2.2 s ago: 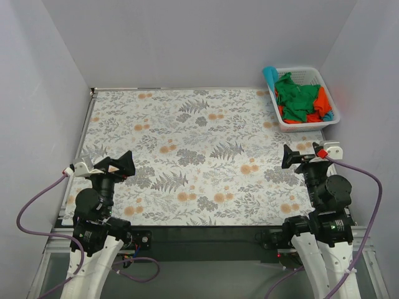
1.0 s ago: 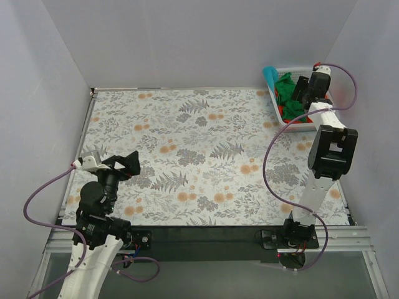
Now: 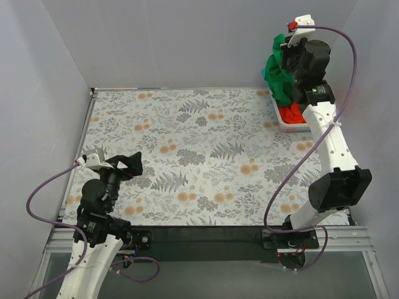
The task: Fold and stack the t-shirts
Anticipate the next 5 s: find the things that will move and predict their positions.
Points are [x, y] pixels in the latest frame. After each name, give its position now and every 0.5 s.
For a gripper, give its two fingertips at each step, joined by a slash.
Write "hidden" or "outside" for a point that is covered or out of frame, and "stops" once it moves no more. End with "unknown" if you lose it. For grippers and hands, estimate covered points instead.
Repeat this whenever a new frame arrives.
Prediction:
green t-shirt: [283, 75] [218, 94] [162, 118] [175, 125] [187, 133] [182, 150] [178, 158] [178, 158] [186, 142] [188, 127] [191, 138]
robot's left gripper: [119, 155]/[140, 151] [117, 154]/[139, 151] [117, 154]/[138, 151] [122, 153]/[142, 151] [127, 146]/[147, 144] [123, 148]/[142, 143] [140, 173]/[156, 159] [142, 187]/[156, 171] [145, 176]/[146, 175] [117, 113]/[118, 111] [113, 104]/[114, 103]
robot's right gripper: [284, 47]/[284, 47] [207, 64]/[207, 64] [153, 79]/[153, 79] [234, 136]/[234, 136] [209, 83]/[209, 83] [156, 158]/[164, 149] [222, 147]/[231, 144] [215, 151]/[222, 149] [220, 146]/[220, 146] [259, 89]/[259, 89] [265, 92]/[265, 92]

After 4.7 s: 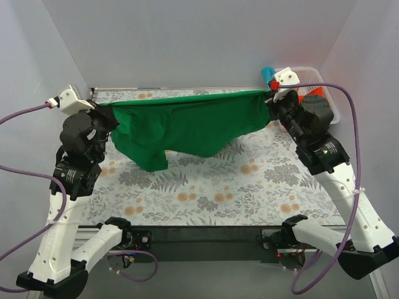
green t-shirt: [184, 125] [198, 150] stops
robot's left gripper: [107, 105]/[109, 104] [139, 127]/[143, 126] [144, 129]/[157, 121] [159, 156]/[167, 150] [165, 153]/[172, 148] [166, 152]/[171, 149] [168, 150]/[172, 147] [163, 145]/[165, 144] [144, 133]/[145, 132] [142, 136]/[143, 135] [141, 137]/[143, 136]
robot's right gripper: [268, 91]/[268, 91] [253, 111]/[253, 111] [250, 113]/[258, 110] [248, 136]/[256, 134] [247, 137]/[255, 136] [247, 139]/[255, 137] [247, 139]/[255, 138] [258, 140]/[266, 139] [259, 135]/[266, 134] [253, 128]/[261, 125] [250, 126]/[255, 123]

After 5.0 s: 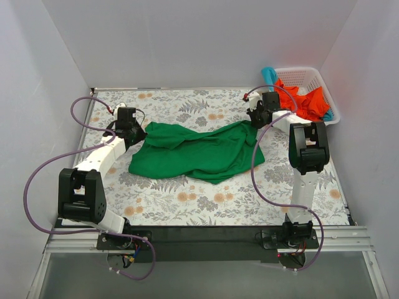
green t-shirt: [198, 151] [198, 126] [177, 83] [160, 116] [178, 140] [197, 164] [199, 163] [199, 162] [199, 169] stops
robot's left gripper: [141, 136]/[142, 135] [120, 76]/[122, 75] [52, 42]/[54, 40] [20, 45]/[23, 44] [136, 120]/[138, 120] [145, 105]/[146, 105] [148, 104]/[149, 103] [142, 102]/[143, 101] [142, 128]/[143, 126] [145, 142]/[146, 140] [146, 158]/[147, 156]
robot's right gripper: [253, 125]/[253, 125] [266, 81]/[266, 81] [302, 57]/[302, 57] [300, 77]/[300, 77] [260, 124]/[260, 124] [257, 115]/[257, 115] [260, 106]/[260, 106] [262, 108]/[262, 108] [264, 122]/[264, 122] [264, 127]/[264, 127] [265, 138]/[265, 138]

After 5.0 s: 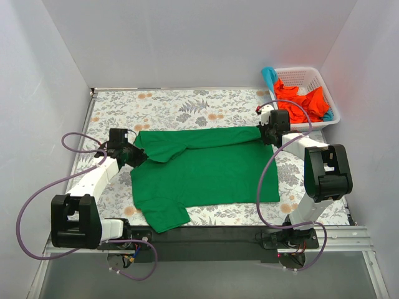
robot's left gripper: [147, 157]/[147, 156] [147, 156]/[147, 155] [148, 157]/[148, 156] [148, 157]/[149, 156] [148, 157]/[149, 156] [147, 157]/[148, 156] [145, 154]/[146, 153] [145, 154]/[146, 153] [145, 156]/[146, 154] [142, 173]/[151, 159] [142, 154]/[150, 145]
robot's right gripper: [265, 138]/[265, 138] [264, 141]/[265, 141] [260, 140]/[267, 139] [261, 135]/[269, 142] [259, 139]/[264, 147] [261, 141]/[264, 147] [263, 139]/[266, 145] [265, 142]/[265, 142] [267, 137]/[267, 137] [265, 140]/[273, 142] [212, 146]/[217, 143]

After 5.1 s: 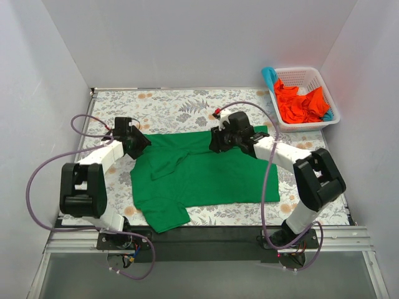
green t-shirt: [199, 172] [199, 172] [195, 172] [190, 172] [189, 171] [188, 169] stops
robot's left gripper: [142, 153]/[150, 144] [144, 146]/[151, 139] [133, 150]/[137, 147] [122, 148]/[133, 139] [117, 149]/[127, 139] [121, 149]/[127, 144] [123, 144]/[124, 142] [119, 143]/[130, 135] [124, 141]/[140, 128] [129, 160]/[145, 150] [129, 159]/[145, 149]
robot's right gripper: [210, 147]/[215, 144] [247, 138]/[253, 137] [253, 132]/[260, 131] [247, 119]/[253, 119] [243, 121]/[249, 121] [244, 120]/[248, 120] [253, 120]/[253, 120] [254, 120]/[259, 120] [255, 127]/[262, 128] [252, 138]/[258, 137] [252, 136]/[257, 133]

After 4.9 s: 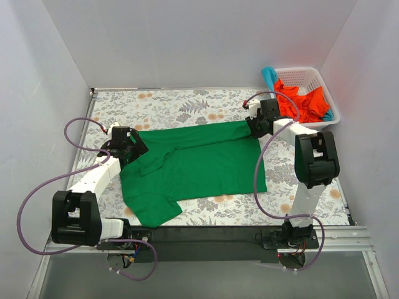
robot's left gripper: [129, 159]/[145, 149] [129, 159]/[145, 149] [128, 160]/[144, 149] [127, 160]/[143, 149] [137, 161]/[153, 153] [168, 162]/[182, 163] [167, 158]/[179, 160] [166, 154]/[176, 157] [166, 154]/[172, 155] [166, 156]/[170, 157] [168, 158]/[169, 158]
robot's right gripper: [252, 134]/[255, 133] [251, 137]/[251, 137] [259, 141]/[260, 140] [247, 132]/[251, 130] [222, 147]/[226, 145] [231, 160]/[235, 158] [236, 164]/[240, 162] [234, 166]/[238, 165] stops

